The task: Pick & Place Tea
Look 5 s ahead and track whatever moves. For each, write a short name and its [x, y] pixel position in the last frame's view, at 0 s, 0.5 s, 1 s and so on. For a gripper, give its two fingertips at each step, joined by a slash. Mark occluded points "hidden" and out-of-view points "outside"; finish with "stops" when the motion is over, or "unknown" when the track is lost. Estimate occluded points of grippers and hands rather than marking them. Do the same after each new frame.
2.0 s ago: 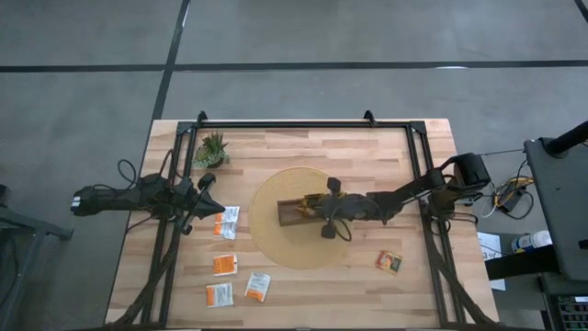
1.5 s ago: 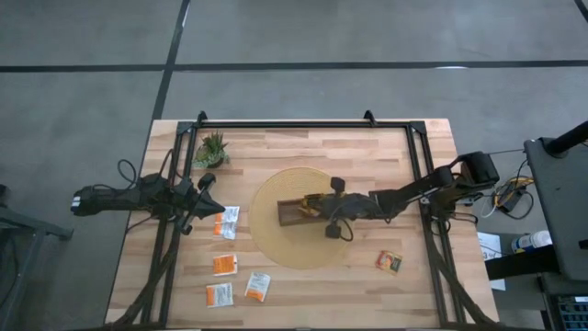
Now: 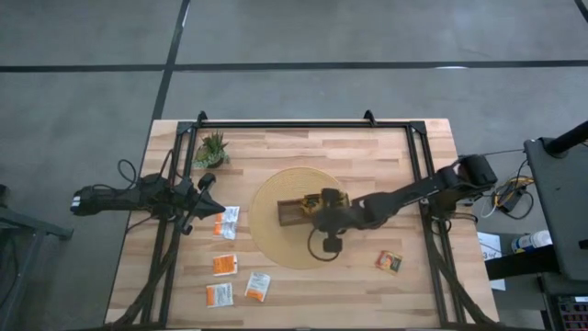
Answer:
yellow-orange tea packet: [389, 262] [389, 262] [389, 262] [389, 262] hidden hidden hidden hidden hidden [325, 206] [322, 205]
robot's right gripper: [313, 221]/[313, 221] [317, 212]/[317, 212] [314, 215]/[314, 215] [326, 231]/[326, 231] [345, 244]/[345, 244] [374, 249]/[374, 249] [382, 263]/[380, 250] [387, 263]/[384, 253] [352, 244]/[352, 244] [314, 214]/[314, 214] [312, 205]/[313, 205]

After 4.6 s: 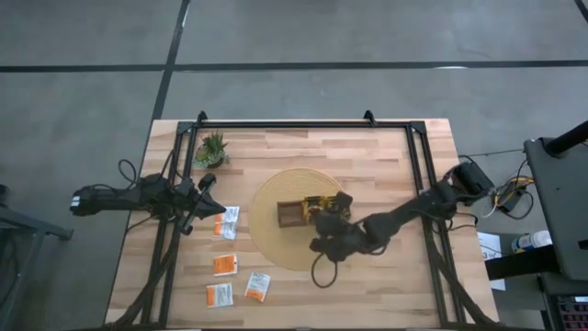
yellow-orange tea packet: [325, 206] [322, 204] [319, 204] [317, 204] [312, 209] stops

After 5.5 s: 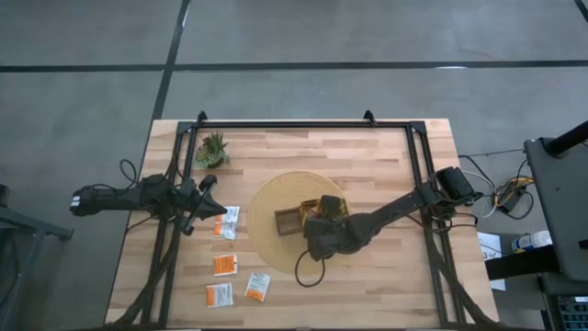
robot's right gripper: [310, 217]/[310, 217] [306, 221]/[307, 221] [311, 224]/[311, 224] [306, 226]/[306, 226] [311, 230]/[311, 230] [321, 230]/[321, 230] [327, 233]/[327, 233] [352, 221]/[352, 221] [370, 218]/[370, 218] [402, 212]/[402, 212] [383, 223]/[383, 223]

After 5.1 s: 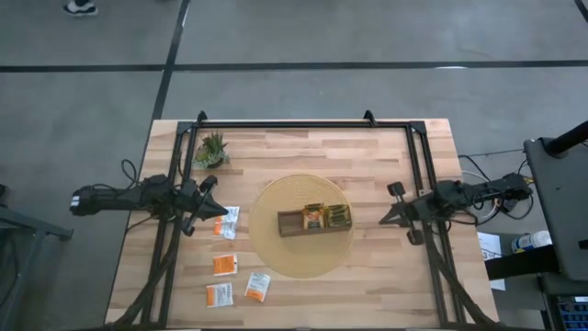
robot's left gripper: [226, 213]/[226, 213] [226, 213]/[226, 213] [226, 213]/[226, 213] [226, 212]/[226, 212] [167, 167]/[167, 167] [181, 179]/[181, 179] [182, 191]/[182, 191] [180, 196]/[180, 196] [183, 191]/[183, 191] [182, 213]/[182, 213] [191, 227]/[191, 227]

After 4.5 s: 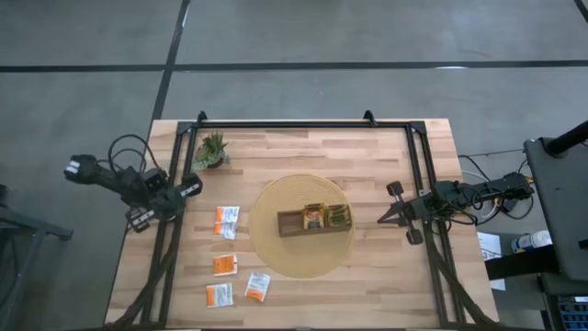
robot's left gripper: [182, 213]/[182, 213] [191, 227]/[191, 227] [198, 249]/[198, 249] [214, 273]/[214, 273] [227, 279]/[227, 279] [233, 285]/[233, 285] [249, 285]/[249, 285] [248, 286]/[248, 286] [252, 287]/[252, 287] [256, 283]/[256, 283] [256, 283]/[256, 283]

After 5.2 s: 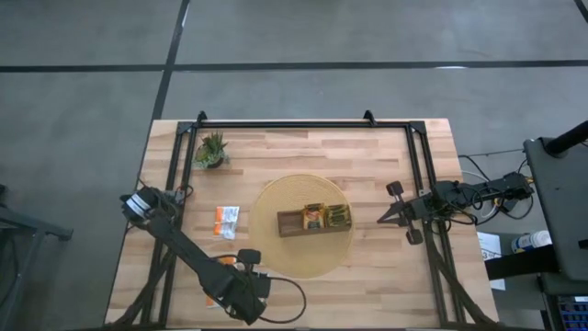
white and orange tea packet: [257, 286] [257, 286] [257, 286] [257, 286] hidden [270, 261] [279, 244] [288, 227] [293, 215] stops
robot's left gripper: [256, 283]/[256, 283] [256, 281]/[255, 287] [256, 297]/[253, 308] [258, 289]/[256, 299] [255, 295]/[255, 296] [275, 258]/[275, 258] [288, 217]/[288, 217] [298, 216]/[298, 216] [295, 215]/[295, 216] [292, 212]/[293, 216] [294, 211]/[296, 219]

